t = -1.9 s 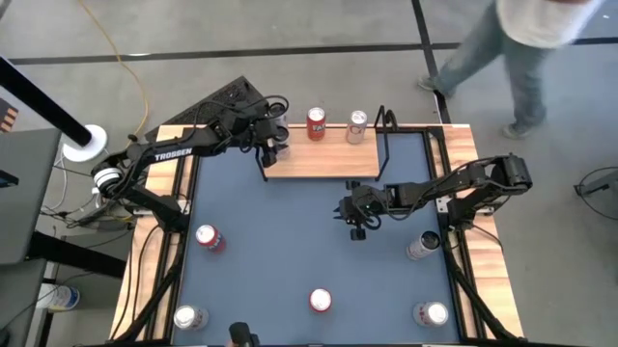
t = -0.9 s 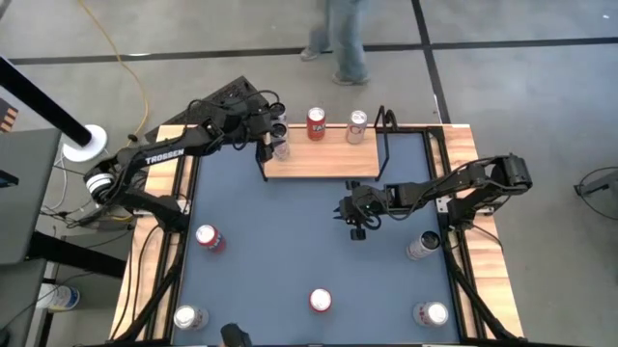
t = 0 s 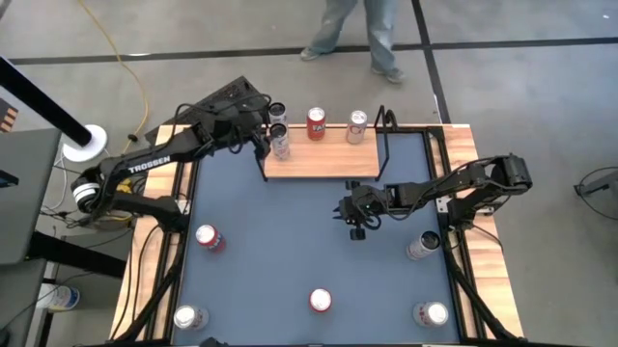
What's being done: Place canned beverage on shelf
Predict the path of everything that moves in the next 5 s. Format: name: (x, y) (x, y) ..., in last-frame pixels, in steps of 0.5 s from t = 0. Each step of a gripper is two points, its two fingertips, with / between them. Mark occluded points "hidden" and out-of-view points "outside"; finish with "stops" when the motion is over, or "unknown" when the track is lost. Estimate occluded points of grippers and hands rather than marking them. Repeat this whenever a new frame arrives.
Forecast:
robot's left gripper: (265, 114)/(278, 133) (266, 121)/(280, 137) (273, 127)/(287, 142) (276, 126)/(289, 140) (280, 129)/(289, 141) (281, 130)/(286, 143) (279, 127)/(284, 141) stops

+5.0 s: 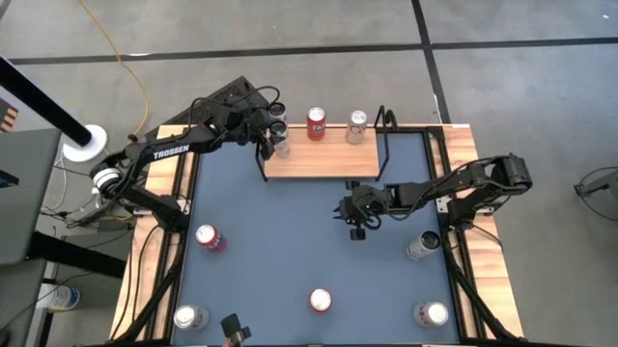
robot's left gripper: (278, 124)/(284, 137) (278, 124)/(284, 139) (279, 120)/(286, 136) (281, 117)/(288, 134) (268, 125)/(274, 144) (249, 160)/(253, 181) (237, 169)/(243, 190) stops
robot's right gripper: (334, 217)/(333, 211) (334, 217)/(333, 211) (334, 217)/(333, 211) (334, 217)/(333, 211) (334, 218)/(334, 212) (330, 258)/(327, 251) (329, 282)/(324, 273) (328, 312)/(314, 295) (322, 311)/(310, 292) (319, 313)/(306, 294) (323, 309)/(308, 287)

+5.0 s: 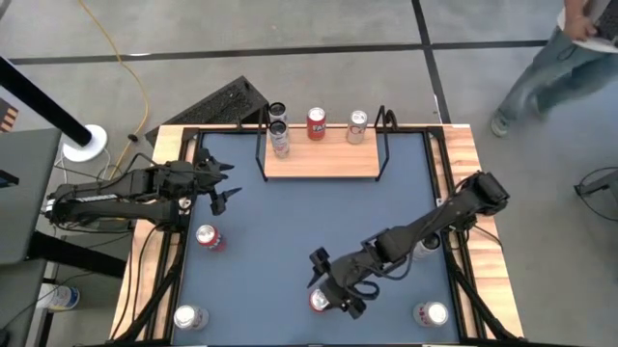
red Fanta can: (320, 301) (320, 301) (317, 299) (319, 300) (319, 300) (317, 299) (317, 299) (314, 276) (312, 220) (314, 164) (316, 153)
robot's right gripper: (323, 309)/(308, 287) (328, 316)/(311, 293) (326, 316)/(310, 294) (327, 316)/(311, 293) (327, 312)/(311, 290) (323, 309)/(311, 285) (324, 308)/(313, 289) (323, 292)/(311, 275) (313, 225)/(304, 207) (318, 167)/(314, 151) (320, 157)/(316, 141)

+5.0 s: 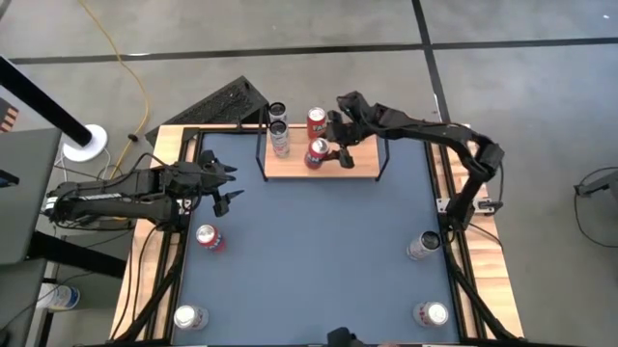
robot's right gripper: (320, 157)/(316, 141) (315, 154)/(312, 139) (314, 155)/(312, 139) (317, 156)/(314, 136) (308, 151)/(307, 129) (297, 157)/(296, 144) (297, 150)/(297, 150) (300, 152)/(300, 152) (304, 149)/(304, 149) (308, 145)/(308, 145) (306, 151)/(306, 151)

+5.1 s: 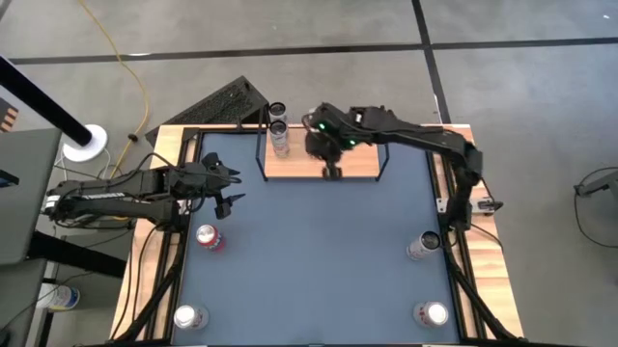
robot's left gripper: (241, 173)/(246, 193) (242, 186)/(244, 206) (247, 243)/(236, 265) (223, 282)/(213, 306) (201, 282)/(207, 301) (187, 289)/(202, 299) (182, 300)/(201, 316) (183, 299)/(202, 315) (180, 303)/(198, 319) stops
robot's right gripper: (312, 157)/(312, 157) (346, 202)/(346, 202) (366, 213)/(366, 213) (367, 214)/(367, 214) (367, 215)/(367, 215) (366, 215)/(366, 215) (366, 215)/(366, 215) (366, 215)/(366, 215) (367, 220)/(367, 220) stops

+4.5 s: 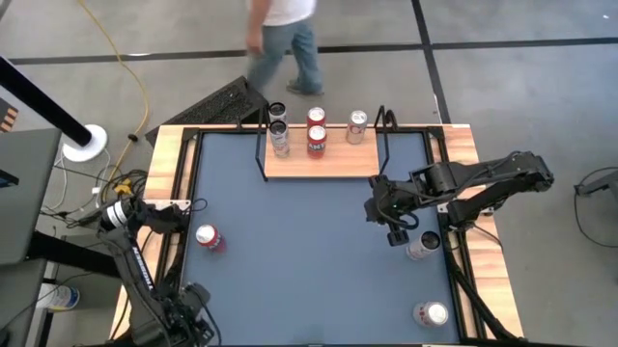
silver can with red lettering: hidden hidden hidden hidden hidden hidden hidden (272, 244) (303, 213) (305, 212) (309, 219)
robot's left gripper: (180, 305)/(197, 321) (181, 305)/(198, 322) (178, 304)/(194, 321) (180, 306)/(196, 323) (185, 309)/(200, 327) (187, 309)/(198, 326) (224, 276)/(232, 294) (267, 224)/(276, 240) (299, 196)/(307, 212) (304, 199)/(309, 216) (306, 205)/(312, 224)
robot's right gripper: (367, 220)/(367, 220) (368, 220)/(368, 220) (368, 222)/(368, 222) (368, 222)/(368, 222) (368, 222)/(368, 222) (368, 222)/(368, 222) (368, 221)/(368, 221) (367, 215)/(367, 215) (377, 195)/(377, 195) stops

